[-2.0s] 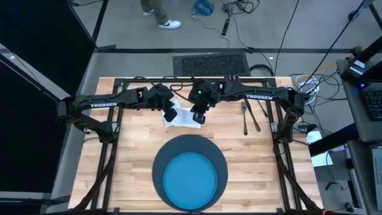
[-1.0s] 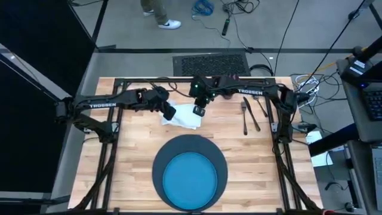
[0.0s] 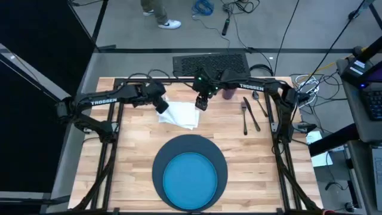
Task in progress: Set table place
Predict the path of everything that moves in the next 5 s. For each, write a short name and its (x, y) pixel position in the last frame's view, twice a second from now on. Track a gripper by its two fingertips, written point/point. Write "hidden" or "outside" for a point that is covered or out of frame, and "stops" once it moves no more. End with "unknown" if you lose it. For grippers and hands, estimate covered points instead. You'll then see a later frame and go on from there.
left gripper: (162, 97)/(164, 103) (160, 103)/(159, 108) (157, 107)/(158, 111) (158, 105)/(161, 110) (160, 103)/(163, 107) (161, 102)/(164, 106) (161, 102)/(164, 107) (162, 104)/(164, 108) (164, 107)/(164, 110) (164, 112)/(165, 115) (164, 117)/(165, 119)
right gripper: (197, 103)/(199, 107) (196, 105)/(197, 110) (195, 106)/(196, 111) (195, 106)/(196, 112) (193, 107)/(195, 113) (193, 108)/(194, 115) (194, 113)/(195, 120) (195, 116)/(197, 122) (198, 115)/(199, 119) (197, 117)/(198, 122) (196, 120)/(198, 124)

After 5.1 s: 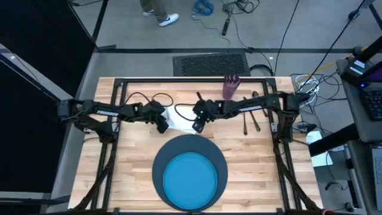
left gripper: (164, 118)/(165, 120) (164, 118)/(165, 120) (164, 118)/(165, 120) (164, 118)/(165, 120) (164, 118)/(165, 120) (164, 117)/(165, 120) (162, 118)/(163, 121) (164, 112)/(164, 115) (170, 114)/(170, 116) (173, 119)/(173, 122) (170, 123)/(170, 127)
right gripper: (196, 120)/(198, 124) (196, 112)/(199, 119) (195, 110)/(198, 118) (196, 113)/(199, 120) (196, 114)/(198, 121) (197, 117)/(198, 122) (200, 119)/(201, 122) (199, 118)/(200, 121) (199, 112)/(200, 116) (197, 114)/(198, 118) (196, 117)/(198, 120)

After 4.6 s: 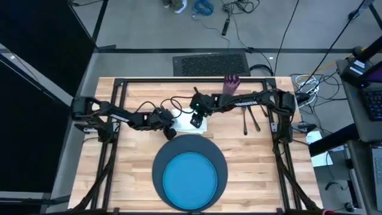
white cloth napkin: (188, 121) (187, 122) (186, 122) (187, 122) (188, 124) (187, 119) (187, 121) (186, 122) (183, 124) (181, 125) (180, 125)
left gripper: (173, 121)/(174, 123) (169, 124)/(169, 128) (164, 121)/(163, 128) (159, 115)/(157, 124) (159, 113)/(157, 122) (158, 112)/(156, 121) (158, 112)/(156, 121) (158, 112)/(156, 121) (159, 114)/(159, 121) (159, 116)/(162, 121) (162, 119)/(165, 123)
right gripper: (196, 115)/(198, 118) (196, 117)/(198, 121) (197, 119)/(198, 122) (198, 119)/(199, 123) (201, 122)/(203, 125) (195, 110)/(198, 115) (191, 115)/(194, 120) (187, 121)/(190, 125) (186, 119)/(188, 123) stops

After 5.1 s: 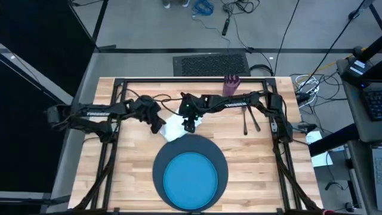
white cloth napkin: (180, 125) (180, 124) (180, 125) (180, 126) (180, 127) (178, 128) (177, 128) (178, 128) (176, 128) (169, 130) (161, 131)
left gripper: (163, 120)/(166, 124) (164, 120)/(166, 123) (165, 122)/(167, 124) (165, 129)/(167, 130) (163, 135)/(165, 137) (157, 137)/(159, 141) (156, 134)/(158, 140) (165, 131)/(168, 136) (170, 130)/(173, 133) (163, 130)/(167, 133) (157, 131)/(160, 133)
right gripper: (184, 116)/(186, 121) (184, 115)/(187, 120) (184, 115)/(187, 119) (185, 115)/(187, 119) (186, 112)/(189, 118) (187, 108)/(191, 116) (187, 107)/(191, 116) (187, 105)/(191, 113) (188, 103)/(192, 111) (191, 100)/(195, 109) (194, 97)/(197, 106)

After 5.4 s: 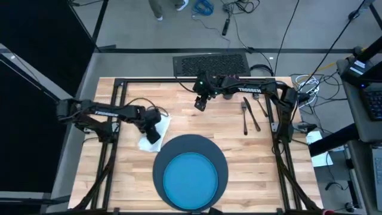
white cloth napkin: (155, 133) (144, 156) (141, 172) (141, 174) (143, 167) (143, 164) (142, 162) (143, 163) (141, 167) stops
left gripper: (152, 131)/(154, 134) (144, 155)/(146, 157) (140, 171)/(141, 172) (139, 169)/(140, 171) (143, 162)/(145, 164) (145, 160)/(147, 163) (142, 162)/(143, 164) (140, 169)/(139, 173) (143, 177)/(140, 180) stops
right gripper: (196, 95)/(199, 104) (196, 98)/(200, 107) (195, 104)/(198, 113) (183, 119)/(184, 127) (167, 148)/(170, 156) (162, 153)/(166, 161) (167, 149)/(171, 156) (174, 141)/(179, 147) stops

